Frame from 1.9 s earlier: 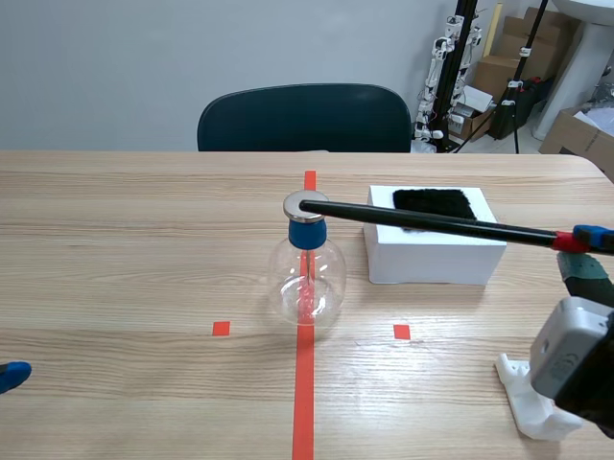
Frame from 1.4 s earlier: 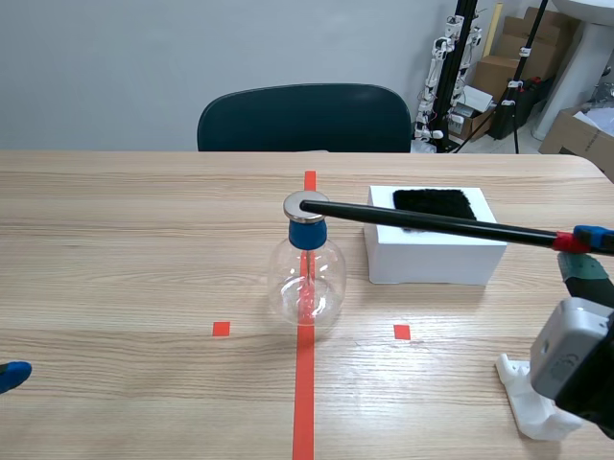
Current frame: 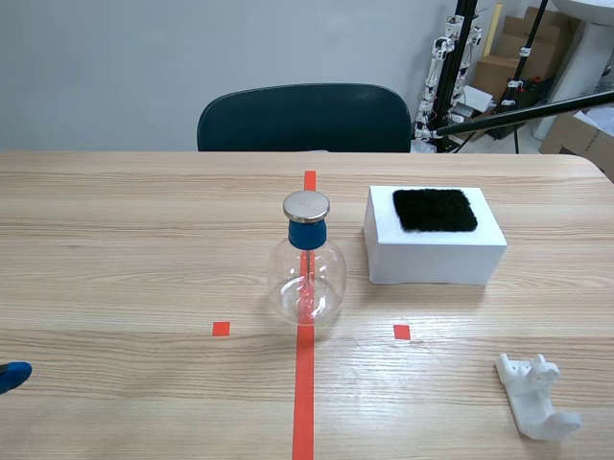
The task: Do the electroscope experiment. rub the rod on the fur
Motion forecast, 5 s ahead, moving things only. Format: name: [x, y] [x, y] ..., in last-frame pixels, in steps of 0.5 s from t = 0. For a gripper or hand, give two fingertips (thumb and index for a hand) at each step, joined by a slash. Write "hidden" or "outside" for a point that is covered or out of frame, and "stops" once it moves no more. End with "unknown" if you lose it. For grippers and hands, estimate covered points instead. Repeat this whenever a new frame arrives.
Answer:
black rod with red end: [547, 110] [525, 125] [522, 151] [516, 164] [503, 168] [493, 169] [507, 167] [520, 167] [515, 168] [516, 169] [522, 169]
robot's right gripper: outside outside [611, 122]/[607, 113] [599, 128]/[594, 121] [592, 132]/[588, 124] [601, 131]/[597, 124] [599, 139]/[596, 132] [580, 141]/[576, 134] [583, 139]/[579, 131] [600, 133]/[596, 126] [611, 138]/[607, 130]

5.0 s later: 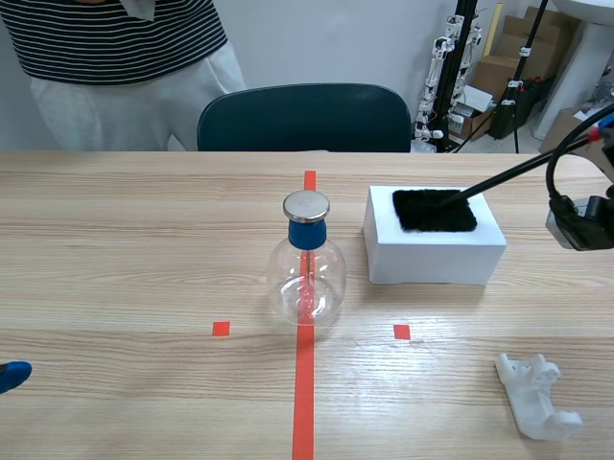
black rod with red end: [522, 169] [520, 166] [489, 170] [509, 173] [510, 170] [555, 173] [571, 150] [512, 172] [439, 237] [399, 369] [379, 338]
hand on the left: outside [236, 41]/[239, 64] [202, 74]/[203, 83] [206, 72]/[207, 85] [132, 87]/[134, 100] [38, 112]/[44, 125] outside outside outside outside outside
hand on the right: outside [374, 18]/[377, 30] [375, 59]/[380, 78] outside [328, 73]/[333, 74] [254, 76]/[264, 75] [210, 93]/[220, 92] [166, 106]/[177, 104] [106, 119]/[116, 115] [16, 130]/[28, 126] outside
robot's right gripper: [611, 138]/[607, 130] outside/[611, 125] [576, 141]/[573, 133] outside/[612, 131] outside outside outside outside [569, 264]/[577, 250] [560, 384]/[567, 370] [546, 378]/[555, 363]

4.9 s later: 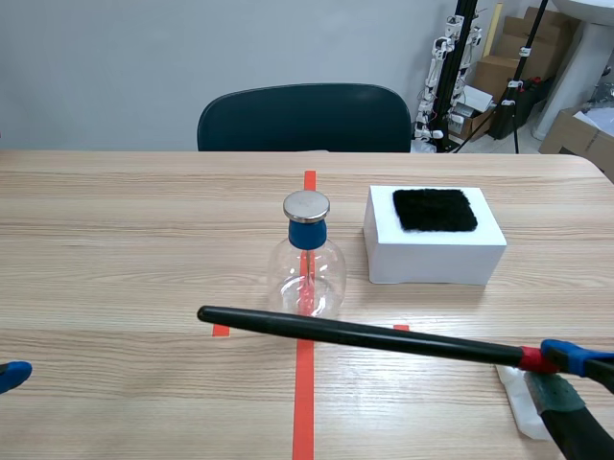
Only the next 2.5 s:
hand on the right: outside outside outside outside [0, 125]/[3, 121] [0, 112]/[4, 107]

